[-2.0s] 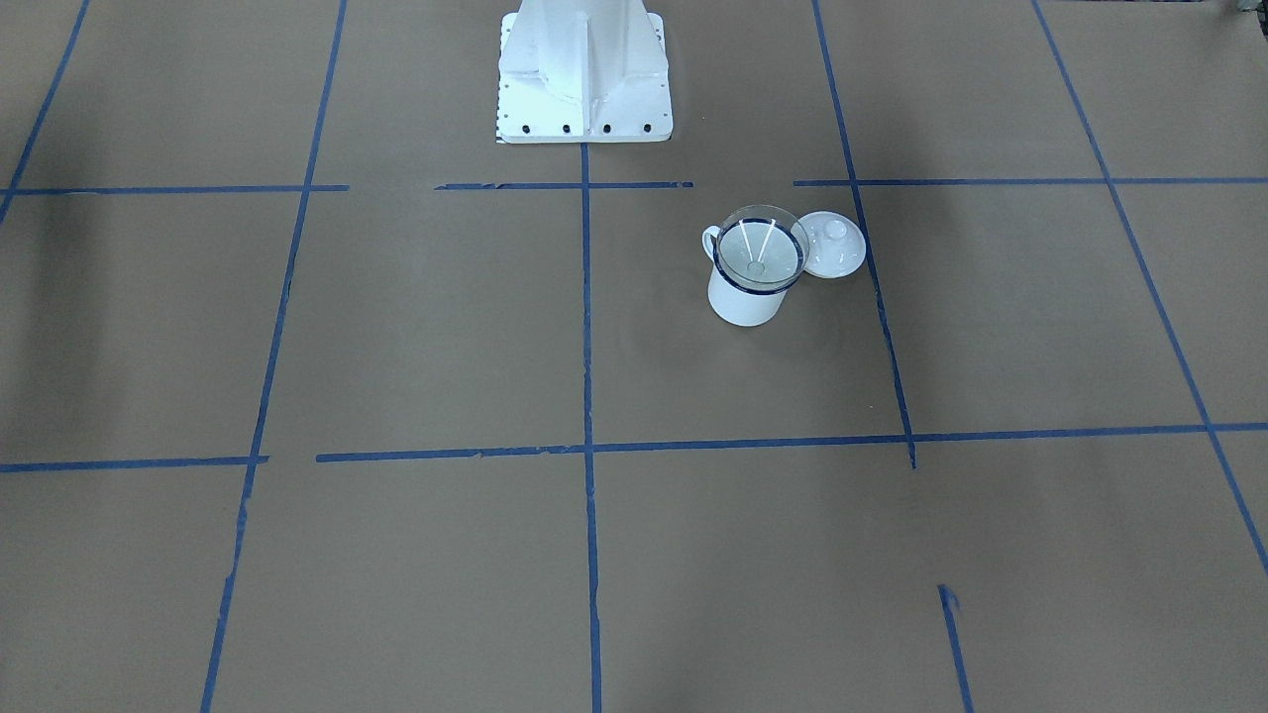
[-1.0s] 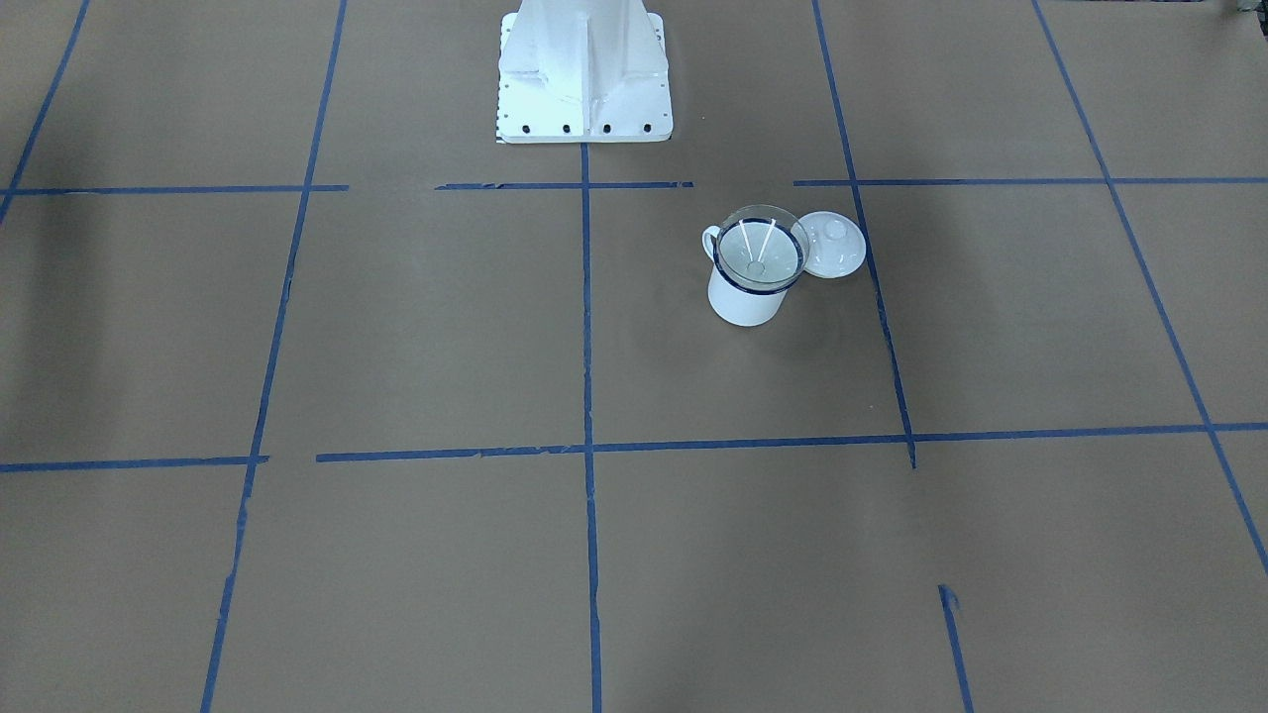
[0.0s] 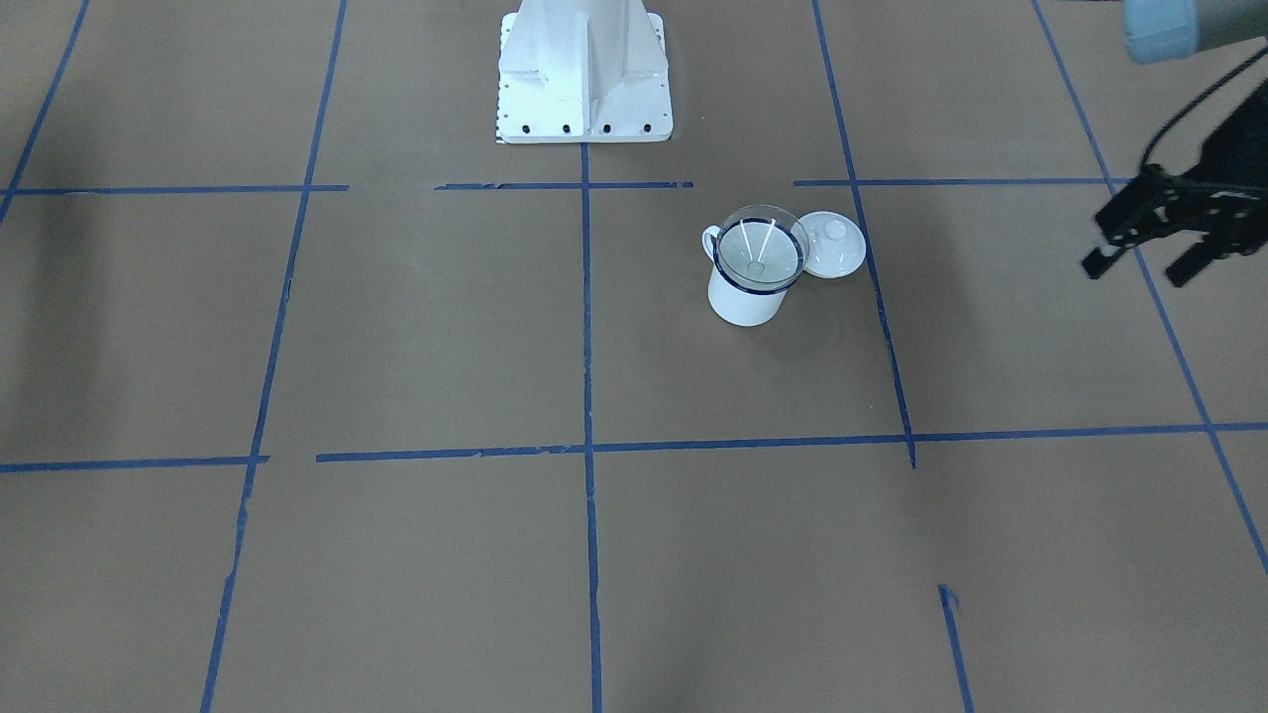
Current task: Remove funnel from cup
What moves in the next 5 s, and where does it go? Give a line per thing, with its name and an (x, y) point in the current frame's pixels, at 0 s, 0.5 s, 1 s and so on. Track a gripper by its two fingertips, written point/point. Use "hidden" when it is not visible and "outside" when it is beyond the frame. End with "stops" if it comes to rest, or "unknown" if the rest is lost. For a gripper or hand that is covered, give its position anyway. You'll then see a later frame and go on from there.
clear plastic funnel: (761, 254) (761, 254) (761, 254) (761, 254) (761, 254) (761, 254) (781, 265) (807, 279) (830, 308) (839, 403) (849, 498)
robot's left gripper: (1168, 281)/(1089, 273) (881, 257)/(811, 269) (788, 238)/(725, 258) (758, 247)/(713, 263) (747, 254)/(714, 266) (737, 259)/(713, 268) (726, 251)/(724, 252) (745, 201)/(742, 202) (807, 314)/(805, 316) (863, 512)/(862, 513) (875, 574)/(875, 576)

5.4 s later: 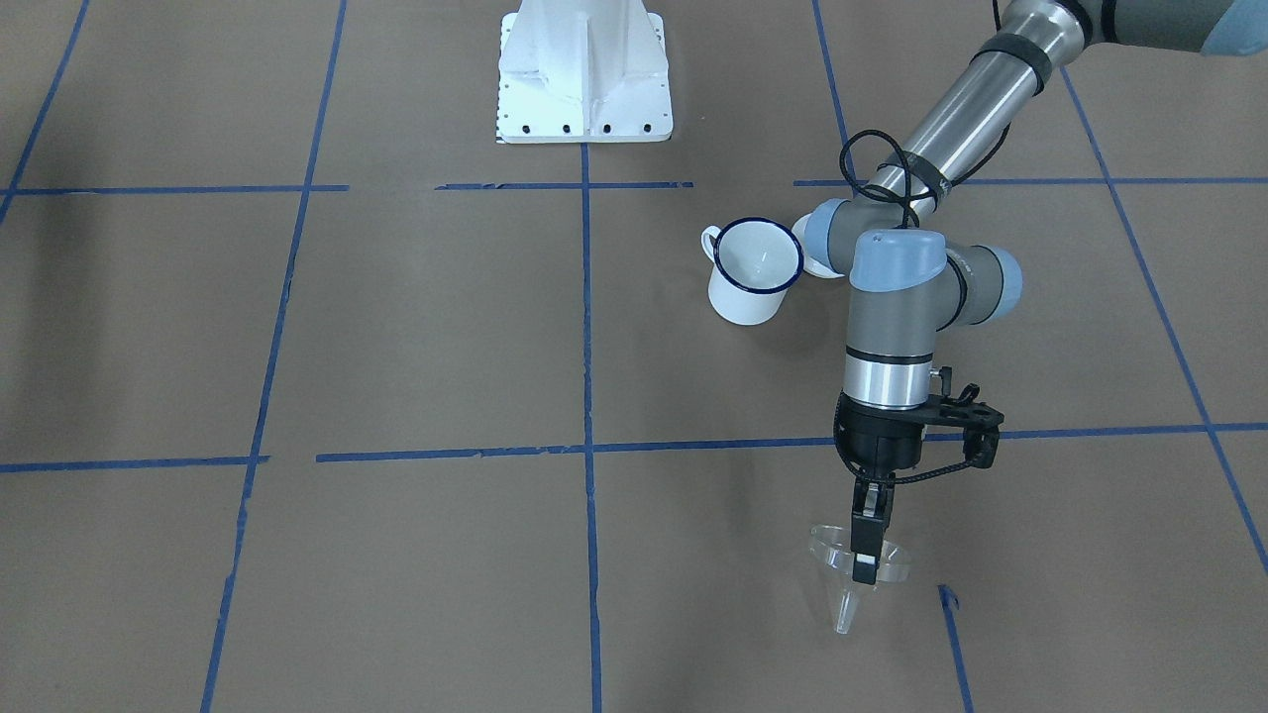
robot's left gripper: (868, 570)/(866, 575) (873, 484)/(835, 512) (938, 322)/(863, 321) (936, 227)/(866, 219) (869, 201)/(808, 206) (863, 220)/(802, 227) (858, 228)/(806, 234) (860, 233)/(810, 235) (857, 234)/(813, 235) (852, 235)/(822, 236) (855, 228)/(830, 229)

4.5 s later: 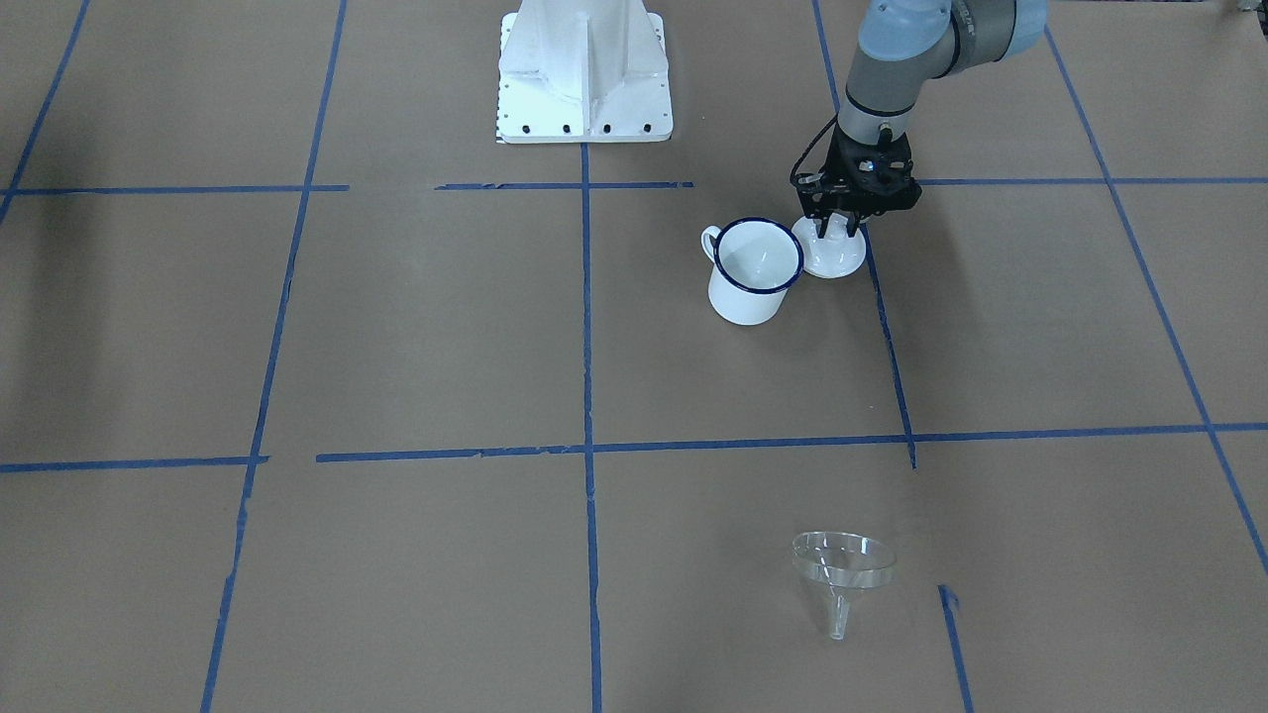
white round lid: (830, 244) (842, 227) (854, 210) (822, 222) (790, 234) (767, 240) (761, 236) (758, 235) (763, 241) (767, 246) (763, 252)
robot's left gripper: (852, 235)/(822, 236) (855, 229)/(830, 229) (881, 199)/(855, 198) (825, 215)/(797, 216) (802, 234)/(774, 236) (788, 228)/(761, 231) (782, 228)/(756, 231) (781, 227)/(754, 230) (787, 231)/(760, 233) (794, 238)/(767, 241) (789, 248)/(762, 251)

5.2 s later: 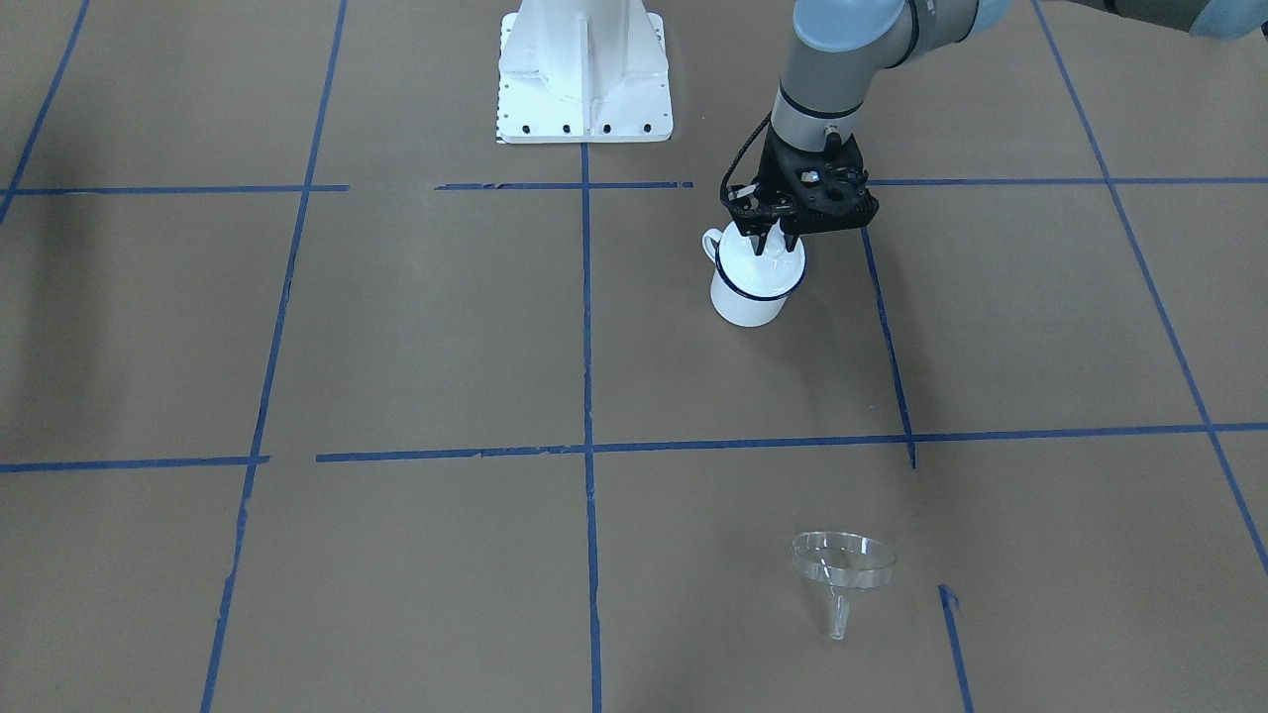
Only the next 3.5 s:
robot's left gripper: (788, 249)/(762, 252) (809, 243)/(749, 249) (868, 263)/(792, 263) (1107, 271)/(1029, 257) (1230, 262)/(1159, 259) outside/(1231, 222) outside/(1255, 208) outside

